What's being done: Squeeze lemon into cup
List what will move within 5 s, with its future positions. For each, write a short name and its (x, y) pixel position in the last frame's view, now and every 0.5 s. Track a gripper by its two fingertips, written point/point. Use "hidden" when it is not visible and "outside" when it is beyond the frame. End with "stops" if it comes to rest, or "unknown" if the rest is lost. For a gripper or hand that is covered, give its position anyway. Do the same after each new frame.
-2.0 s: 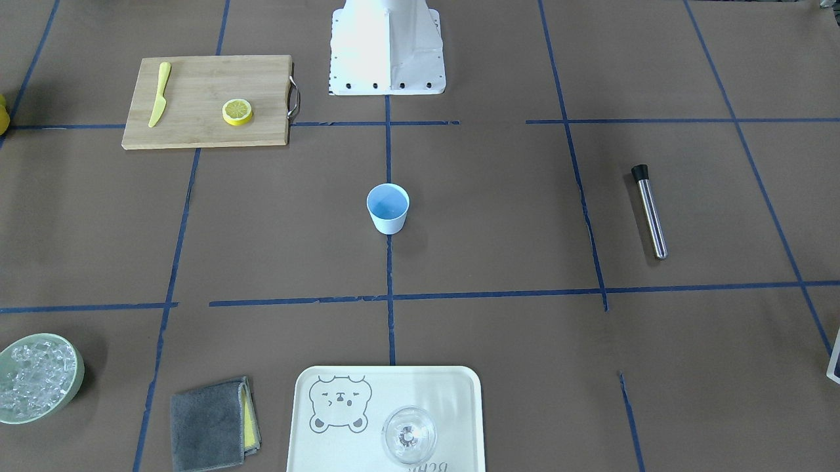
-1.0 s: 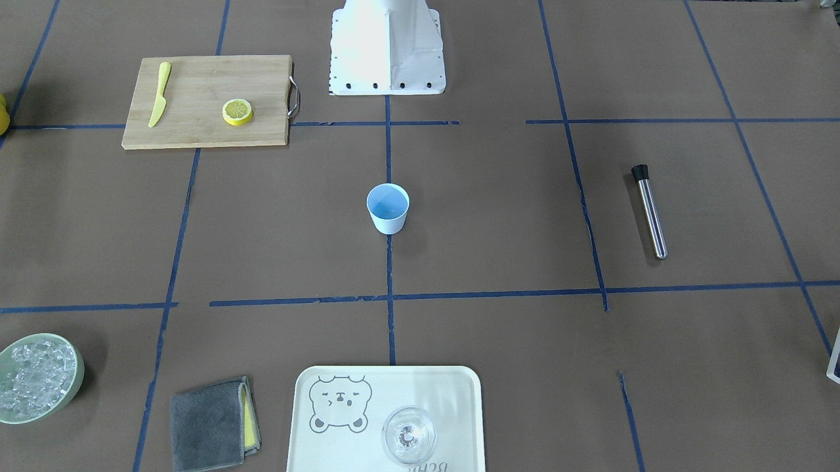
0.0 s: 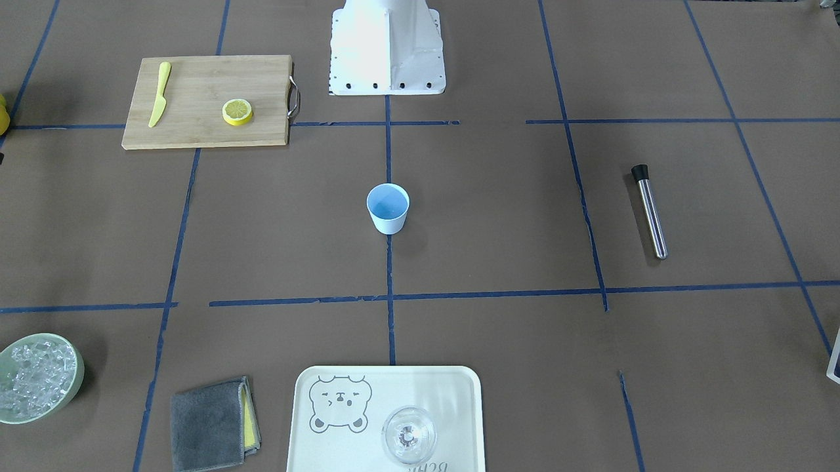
robot's right gripper: outside (88, 143)/(44, 152) (186, 127)/(144, 132) (235, 117)/(195, 119) (255, 115)/(215, 113) (260, 112)/(221, 109) (256, 115)/(225, 112) (253, 115)/(227, 112) (249, 110)/(228, 108) (246, 106)/(226, 104) (258, 105)/(242, 105)

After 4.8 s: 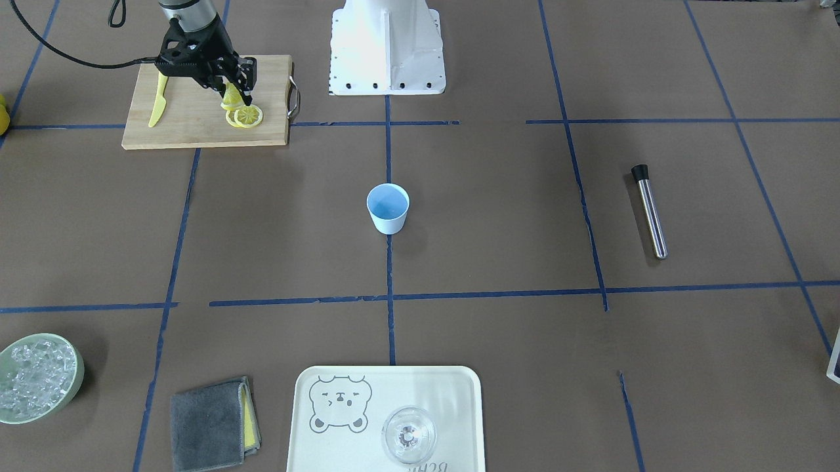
lemon slice: (232, 97) (282, 120) (332, 143) (362, 169) (379, 191) (383, 201) (387, 211) stops
robot's left gripper: outside outside outside outside outside outside outside outside/(811, 157) (726, 201)/(683, 190) (659, 222)/(617, 219) (668, 235)/(627, 232)
robot's right gripper: (250, 105)/(231, 104) (284, 113)/(268, 113) (343, 145)/(327, 143) (386, 181)/(372, 178) (393, 196)/(379, 192) (399, 203)/(380, 198) (408, 203)/(371, 193) (384, 190)/(342, 179) (266, 166)/(223, 157) (200, 166)/(154, 157) (196, 166)/(150, 156)

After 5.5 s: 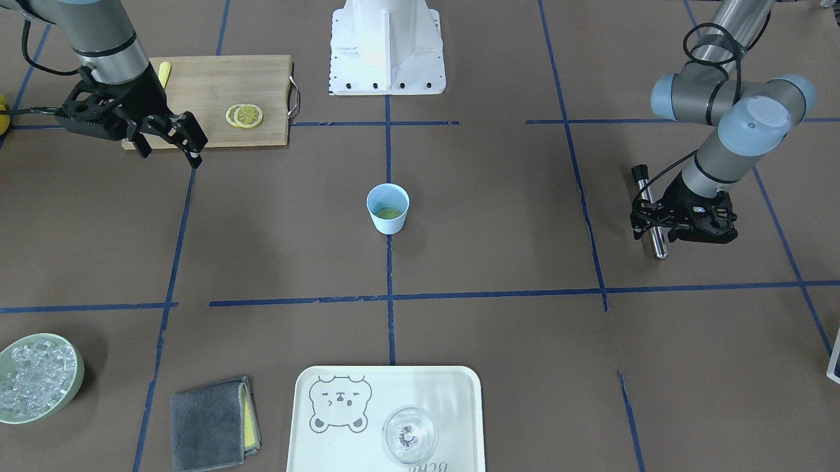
steel muddler with black tip: (650, 211) (650, 211) (636, 204) (605, 193) (497, 163) (430, 136) (383, 122) (379, 135) (375, 149) (378, 161) (381, 174)
robot's left gripper: (669, 239)/(635, 236) (668, 240)/(640, 238) (655, 239)/(642, 238) (619, 225)/(605, 221) (502, 187)/(489, 178) (414, 144)/(400, 129) (373, 126)/(359, 110) (368, 122)/(355, 108) (379, 148)/(364, 136) (381, 155)/(365, 144) (383, 172)/(367, 162)
robot's right gripper: (197, 165)/(150, 156) (196, 166)/(150, 156) (196, 166)/(149, 156) (196, 165)/(149, 155) (193, 166)/(146, 156) (187, 167)/(140, 157) (168, 172)/(121, 159) (126, 170)/(77, 157) (95, 164)/(43, 153) stops

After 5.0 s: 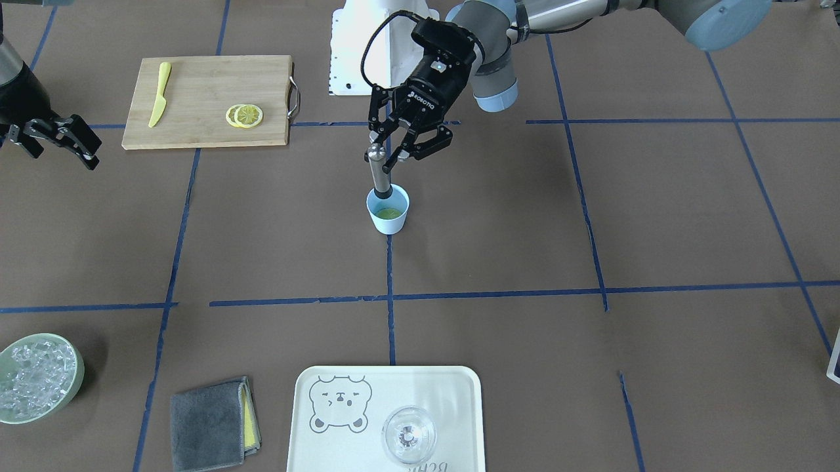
steel muddler with black tip: (381, 173) (382, 184) (384, 196) (385, 202) (385, 203) (385, 200) (383, 179) (380, 158) (484, 189) (611, 239) (647, 223)
robot's left gripper: (383, 171)/(367, 161) (385, 187)/(370, 178) (386, 199)/(370, 191) (385, 208)/(371, 200) (384, 207)/(370, 199) (385, 206)/(371, 198) (376, 182)/(360, 173) (376, 155)/(360, 142) (484, 201)/(466, 191) (632, 270)/(613, 262) (678, 247)/(662, 243)

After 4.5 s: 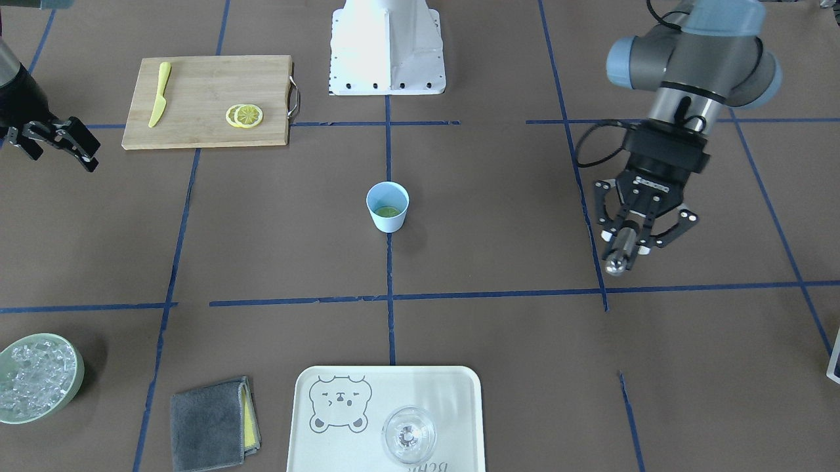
steel muddler with black tip: (623, 244) (649, 220) (675, 197) (672, 197) (659, 207) (646, 215) stops
robot's left gripper: (643, 272)/(624, 265) (679, 243)/(663, 239) (698, 226)/(684, 225) (692, 246)/(678, 247) (672, 246)/(658, 247) (658, 243)/(645, 243) (656, 239)/(633, 239) (666, 226)/(622, 223) (729, 202)/(682, 189) outside/(809, 175) outside
robot's right gripper: (92, 167)/(41, 156) (89, 168)/(37, 157) (77, 173)/(24, 162) (72, 173)/(19, 161) (72, 172)/(19, 161) (72, 172)/(19, 161) (72, 172)/(19, 161) (45, 173)/outside outside outside outside

